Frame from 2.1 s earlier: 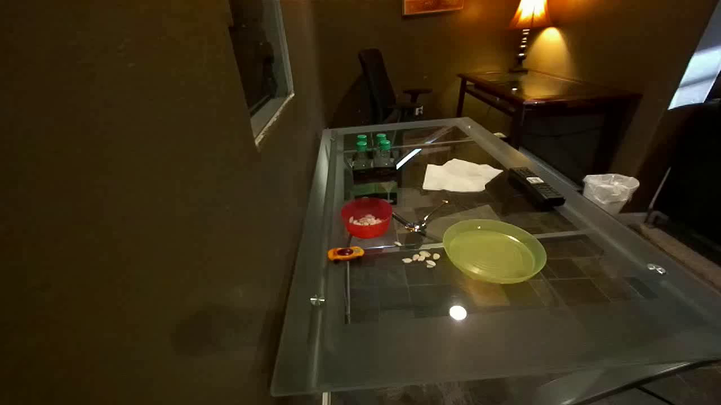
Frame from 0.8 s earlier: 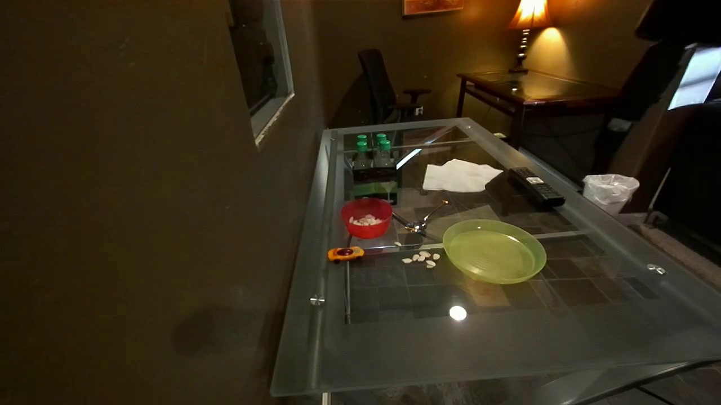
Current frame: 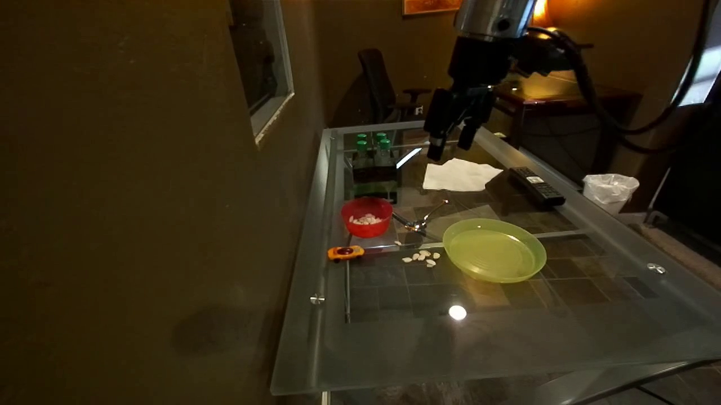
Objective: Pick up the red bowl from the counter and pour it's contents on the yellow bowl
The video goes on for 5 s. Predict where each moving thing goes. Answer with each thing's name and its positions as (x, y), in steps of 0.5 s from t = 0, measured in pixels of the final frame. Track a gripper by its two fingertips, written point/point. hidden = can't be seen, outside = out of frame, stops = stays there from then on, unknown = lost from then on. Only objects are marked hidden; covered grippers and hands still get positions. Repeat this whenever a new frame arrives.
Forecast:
red plastic bowl: (366, 217) (366, 217) (366, 217) (367, 217) (368, 216) (370, 211) (422, 207) (502, 207) (549, 202) (544, 205) (525, 212)
gripper: (463, 148)/(435, 159) (413, 177)/(382, 190) (386, 195)/(356, 212) (375, 210)/(348, 226) (363, 223)/(352, 231) (356, 221)/(355, 222) (392, 209)/(391, 210) (470, 210)/(468, 211) (526, 204)/(524, 205) (540, 196)/(539, 196) (504, 199)/(502, 199)

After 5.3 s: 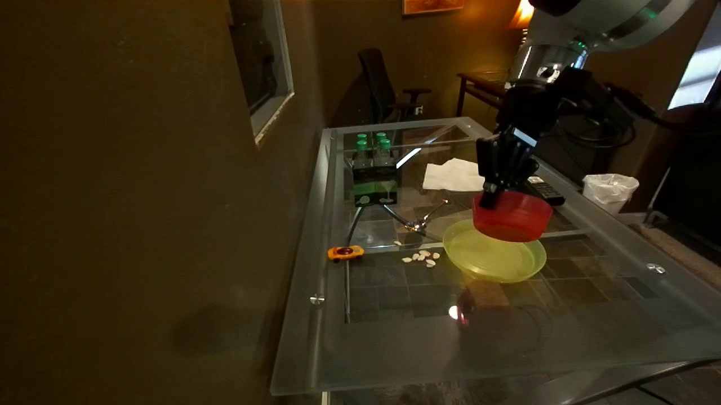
red plastic bowl: (511, 216) (503, 215) (495, 214) (487, 213) (490, 213) (492, 209) (485, 190) (476, 188) (472, 180) (473, 196) (482, 195)
gripper: (490, 210)/(488, 209) (495, 204)/(494, 203) (475, 203)/(473, 202) (467, 197)/(465, 196) (472, 197)/(471, 195) (474, 191)/(473, 189) (469, 162)/(468, 160) (463, 177)/(462, 175) (452, 161)/(450, 160) (452, 184)/(451, 183) (463, 198)/(462, 198)

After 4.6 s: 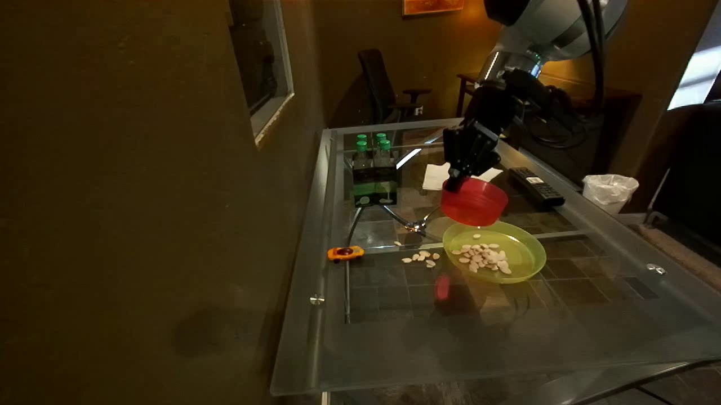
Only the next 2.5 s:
red plastic bowl: (473, 201) (484, 194) (484, 183) (483, 185) (481, 194) (481, 197)
gripper: (453, 192)/(452, 191) (466, 194)/(465, 194) (471, 183)/(470, 183) (467, 185)/(467, 186) (467, 202)/(464, 205) (480, 152)/(465, 167)

